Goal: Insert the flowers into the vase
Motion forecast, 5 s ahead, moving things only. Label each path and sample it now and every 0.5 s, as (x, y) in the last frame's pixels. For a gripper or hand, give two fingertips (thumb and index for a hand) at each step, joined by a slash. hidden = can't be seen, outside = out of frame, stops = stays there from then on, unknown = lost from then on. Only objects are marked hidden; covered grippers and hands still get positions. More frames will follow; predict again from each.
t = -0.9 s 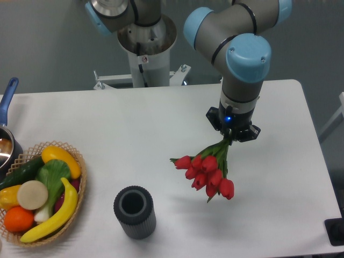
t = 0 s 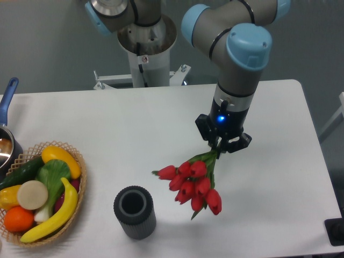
red tulip bouquet: (194, 182) (178, 196) (152, 190) (139, 180) (121, 185) (111, 194) (109, 204) (107, 210) (108, 211) (111, 207) (111, 204)
gripper: (217, 155)/(215, 155) (196, 173)/(195, 173) (168, 178)/(167, 177) (153, 181)/(151, 179) (131, 186)/(126, 182) (126, 198)/(122, 193) (121, 208)/(117, 204) (122, 212)/(118, 208) (123, 211)/(119, 207) (128, 207)/(124, 202) (126, 205)/(123, 200)

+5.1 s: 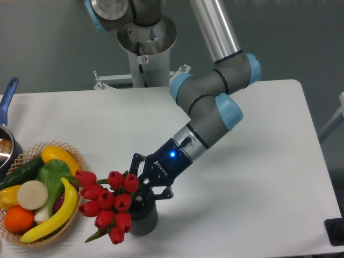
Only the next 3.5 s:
red tulip bouquet: (111, 203) (119, 199) (122, 198) (121, 198) (118, 198) (105, 174) (85, 118) (82, 105)
dark gray ribbed vase: (138, 209) (139, 207) (139, 206) (139, 206) (137, 205) (125, 183) (106, 137) (105, 128)
human hand: outside outside outside outside outside (116, 206)/(146, 187) (98, 162)/(126, 146) (99, 166)/(124, 154)
gripper: (127, 204)/(123, 199) (131, 203)/(125, 194) (144, 207)/(123, 180) (154, 201)/(130, 174) (188, 186)/(159, 161) (226, 179)/(194, 162) (254, 162)/(223, 153) (248, 151)/(219, 140)

